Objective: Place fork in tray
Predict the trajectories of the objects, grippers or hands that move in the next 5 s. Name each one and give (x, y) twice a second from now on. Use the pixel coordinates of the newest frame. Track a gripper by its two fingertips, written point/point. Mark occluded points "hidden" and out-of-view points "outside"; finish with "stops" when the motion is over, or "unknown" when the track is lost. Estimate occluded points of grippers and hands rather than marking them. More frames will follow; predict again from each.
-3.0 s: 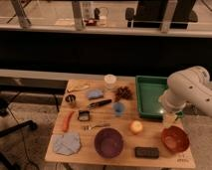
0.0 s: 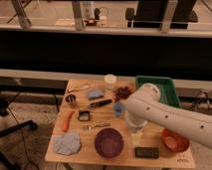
robot's right gripper: (134, 143)/(126, 118) (132, 144)/(123, 119) (113, 142)/(105, 117) (102, 137)/(95, 113) (87, 135)/(82, 111) (80, 137)/(76, 113) (76, 136)/(74, 113) (78, 135)/(76, 113) (84, 132)/(83, 111) (87, 132)/(87, 110) (90, 133)/(90, 112)

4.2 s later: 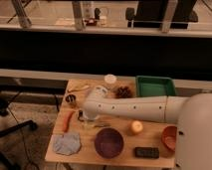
metal fork: (96, 127) (96, 127) (96, 127) (96, 127) (96, 127) (96, 127) (97, 125) (101, 121) (104, 117) (108, 113) (112, 109)
robot's right gripper: (86, 132)/(85, 110) (89, 132)/(89, 111) (91, 133)/(91, 112) (93, 135)/(93, 114) (94, 135)/(92, 115) (96, 135)/(97, 116) (97, 133)/(98, 119) (97, 128)/(98, 124) (97, 125)/(97, 123) (97, 121)/(97, 120) (98, 116)/(98, 115)

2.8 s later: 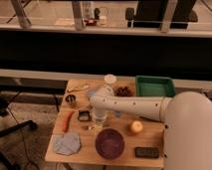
metal fork: (96, 127) (99, 123) (103, 119) (107, 115) (110, 111) (114, 107) (118, 103) (121, 99) (125, 95) (129, 91) (132, 87)
robot's right gripper: (96, 135)/(97, 117) (97, 130)/(98, 122) (98, 127)/(98, 125) (97, 123)/(97, 122) (98, 118)/(98, 117) (97, 112)/(98, 110) (103, 103)/(103, 102) (109, 98)/(109, 97) (118, 92)/(118, 90) (128, 89)/(128, 88) (136, 89)/(136, 88)

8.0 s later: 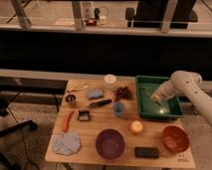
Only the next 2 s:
metal fork: (151, 96) (153, 96) (150, 99) (153, 104) (153, 104)
robot's right gripper: (151, 98)/(153, 94) (152, 100)/(156, 92) (150, 102)/(160, 88) stops

